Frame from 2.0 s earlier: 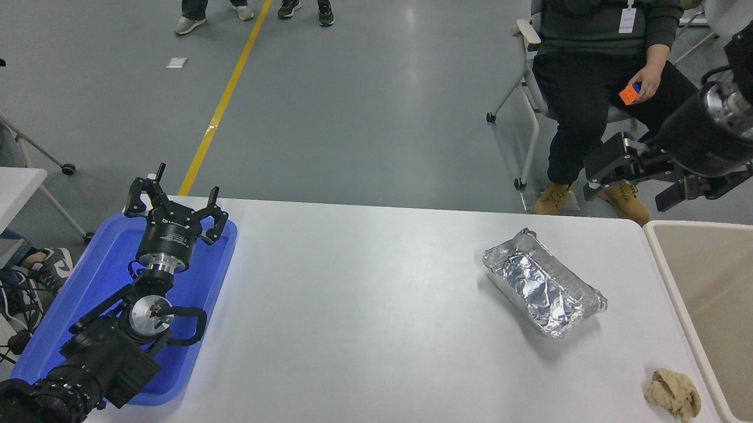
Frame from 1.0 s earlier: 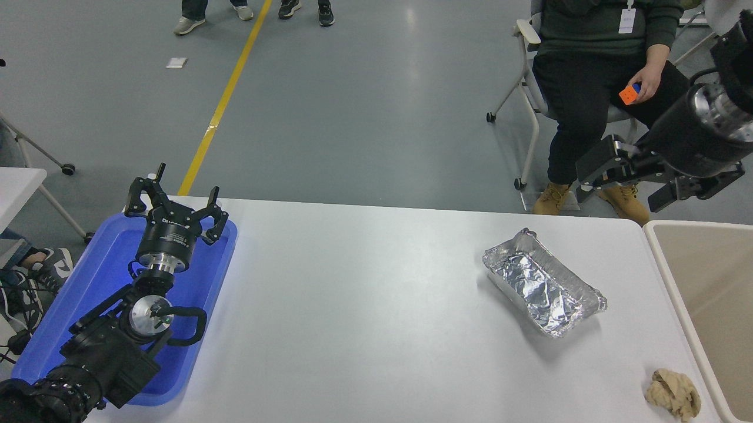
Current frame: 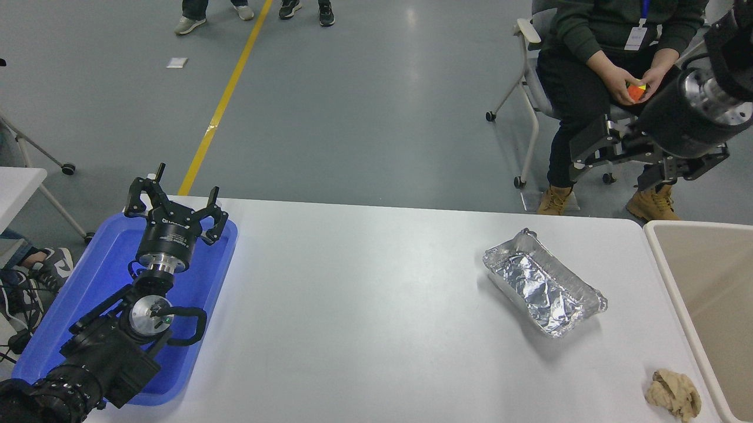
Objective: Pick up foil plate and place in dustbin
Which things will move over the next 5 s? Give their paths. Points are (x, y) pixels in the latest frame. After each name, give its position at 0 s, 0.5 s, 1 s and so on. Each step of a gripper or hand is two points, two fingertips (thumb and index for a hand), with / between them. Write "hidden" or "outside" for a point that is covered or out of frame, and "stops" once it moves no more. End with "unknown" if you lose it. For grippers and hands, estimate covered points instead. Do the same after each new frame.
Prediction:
aluminium foil tray: (544, 283) (544, 283) (544, 283) (544, 283) (544, 283) (544, 283) (544, 283) (537, 286) (541, 279) (569, 225) (602, 155)
colourful puzzle cube: (637, 90) (644, 102) (645, 144) (641, 151) (649, 153) (654, 152) (657, 150) (660, 148) (663, 149) (661, 146) hidden
left hand: (640, 82)/(632, 100) (652, 97)/(639, 115) (649, 140)/(638, 155) (644, 146)/(634, 161) (655, 148)/(642, 165) (654, 149)/(645, 165) (657, 145)/(649, 163) (652, 145)/(647, 164) (653, 146)/(648, 165) (654, 144)/(650, 160) outside
right hand: (641, 82)/(639, 100) (645, 92)/(642, 112) (648, 135)/(649, 156) (645, 141)/(647, 162) (655, 142)/(657, 164) (659, 141)/(659, 164) (660, 138)/(660, 161) (662, 137)/(662, 162) (664, 136)/(667, 161) (664, 135)/(668, 158) outside
robot's right gripper: (579, 178)/(643, 188) (599, 185)/(663, 197) (613, 214)/(667, 242) (605, 262)/(651, 296) (592, 295)/(630, 332) (579, 300)/(611, 333) (565, 309)/(582, 327) (573, 323)/(573, 323) (578, 315)/(578, 315) (618, 253)/(618, 253) (662, 169)/(662, 169)

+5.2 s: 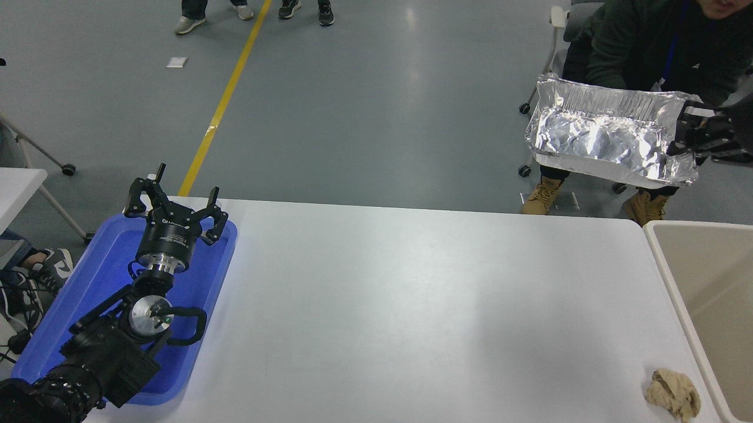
aluminium foil tray: (613, 132) (647, 125) (703, 153) (741, 221) (741, 271) hidden hidden hidden hidden hidden hidden
left hand: outside outside outside (658, 146)/(652, 161) (651, 149)/(646, 159) (653, 148)/(644, 162) (655, 144)/(649, 164) (652, 143)/(650, 161) (650, 147)/(647, 160) (641, 134)/(636, 146) (634, 123)/(627, 134)
robot's right gripper: (678, 150)/(678, 150) (705, 139)/(705, 139) outside outside outside outside outside outside (635, 96)/(683, 119) (555, 152)/(610, 158) unknown

